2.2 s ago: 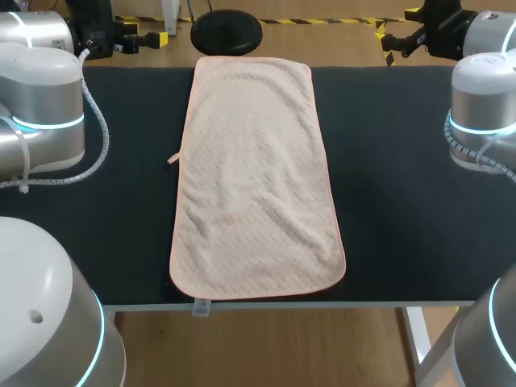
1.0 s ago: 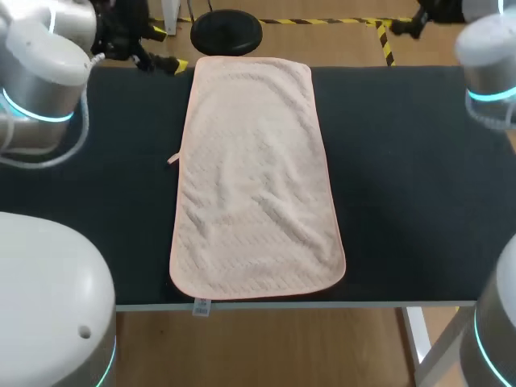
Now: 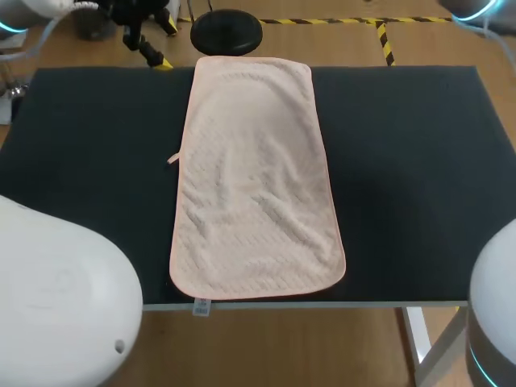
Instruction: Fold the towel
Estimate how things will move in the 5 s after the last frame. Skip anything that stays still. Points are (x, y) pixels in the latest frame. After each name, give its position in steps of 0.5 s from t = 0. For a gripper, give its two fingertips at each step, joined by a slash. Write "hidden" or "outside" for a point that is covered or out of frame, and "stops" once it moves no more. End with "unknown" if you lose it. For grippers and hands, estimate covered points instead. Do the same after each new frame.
robot's left gripper: (176, 35)/(172, 67) (176, 34)/(172, 65) (176, 35)/(172, 66) (176, 34)/(172, 66) (178, 48)/(173, 78) (193, 82)/(188, 111) (192, 111)/(189, 138) (201, 120)/(196, 148) (207, 128)/(204, 154) (205, 126)/(202, 152) (204, 131)/(201, 157)
robot's right gripper: outside (347, 18)/outside (346, 21)/outside (334, 33)/(334, 7) (324, 75)/(322, 48) (316, 103)/(314, 77) (318, 131)/(314, 105) (316, 148)/(314, 122) (317, 153)/(315, 128) (318, 147)/(315, 123) (314, 148)/(311, 124)

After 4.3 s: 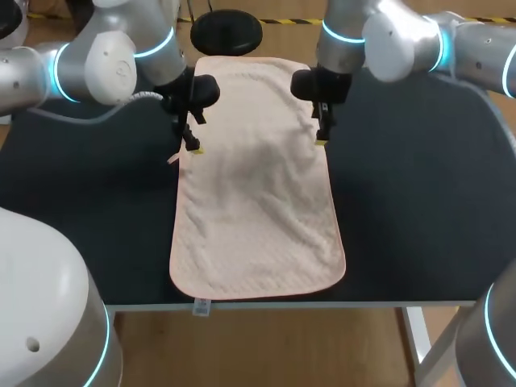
pink towel: (256, 179) (256, 179) (256, 179) (256, 179) (256, 179) (255, 177) (257, 174) (262, 170) stops
robot's left gripper: (205, 126)/(202, 153) (204, 129)/(201, 155) (198, 135)/(197, 160) (201, 140)/(199, 165) (202, 146)/(201, 163) (202, 151)/(202, 152) (201, 132)/(201, 132) (198, 93)/(198, 93) (200, 90)/(199, 94) (223, 115)/(219, 141) (227, 131)/(224, 158)
robot's right gripper: (318, 147)/(315, 123) (317, 147)/(314, 123) (316, 154)/(314, 131) (313, 160)/(311, 137) (314, 158)/(312, 139) (315, 150)/(314, 147) (320, 130)/(320, 130) (323, 95)/(323, 95) (323, 90)/(323, 89) (319, 95)/(319, 95) (318, 95)/(317, 94)

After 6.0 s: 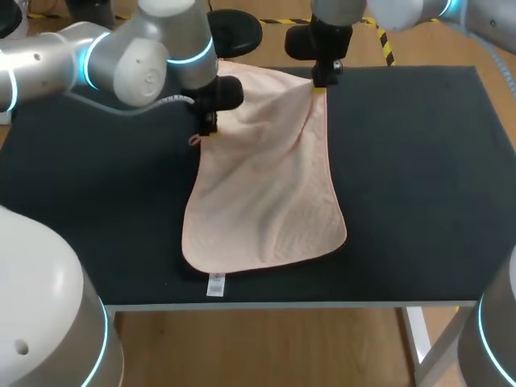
pink towel: (263, 170) (260, 162) (258, 155) (256, 125) (255, 79) (251, 41) (250, 45) (251, 55) (253, 81) (255, 101) (255, 115)
robot's left gripper: (216, 133)/(216, 135) (199, 106)/(199, 107) (189, 82)/(189, 83) (180, 48)/(180, 49) outside outside outside (185, 4)/(185, 5) (181, 70)/(181, 71) (175, 82)/(176, 83) (183, 98)/(183, 99)
robot's right gripper: (315, 96)/(315, 95) (320, 92)/(320, 92) (327, 79)/(327, 78) (335, 45)/(335, 44) outside outside outside outside (327, 35)/(327, 34) (330, 68)/(329, 67) (330, 88)/(330, 87)

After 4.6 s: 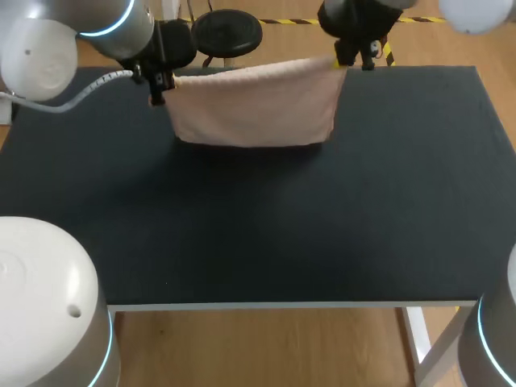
pink towel: (255, 106) (256, 117) (256, 128) (257, 137) stops
robot's left gripper: (176, 86)/(176, 87) (188, 98)/(188, 99) (193, 105)/(193, 105) (200, 109)/(200, 110) (198, 110)/(198, 111) (191, 100)/(195, 111) (177, 85)/(184, 114) (166, 95)/(166, 123) (162, 98)/(159, 126) (160, 101)/(158, 131) (160, 101)/(157, 131)
robot's right gripper: (333, 70)/(333, 69) (328, 89)/(328, 88) (326, 95)/(326, 95) (320, 105)/(320, 105) (318, 106)/(319, 105) (319, 105)/(323, 93) (321, 108)/(331, 88) (328, 114)/(340, 97) (329, 122)/(344, 110) (325, 129)/(338, 114) (328, 120)/(346, 113)

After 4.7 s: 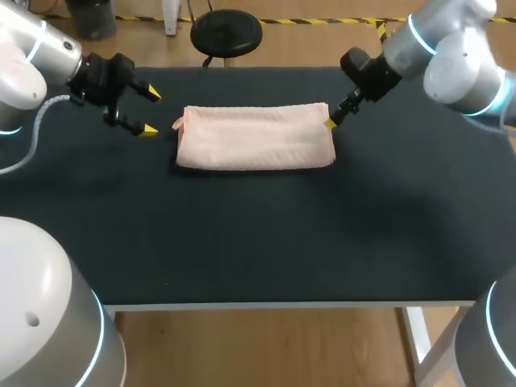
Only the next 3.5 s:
pink towel: (256, 138) (256, 138) (256, 138) (256, 138) (256, 138) (256, 137) (256, 135) (242, 132)
robot's right gripper: (325, 128)/(338, 112) (323, 124)/(342, 123) (324, 127)/(341, 138) (317, 124)/(332, 138) (307, 126)/(320, 140) (300, 127)/(313, 141) (301, 124)/(304, 126) (268, 106)/(269, 106)

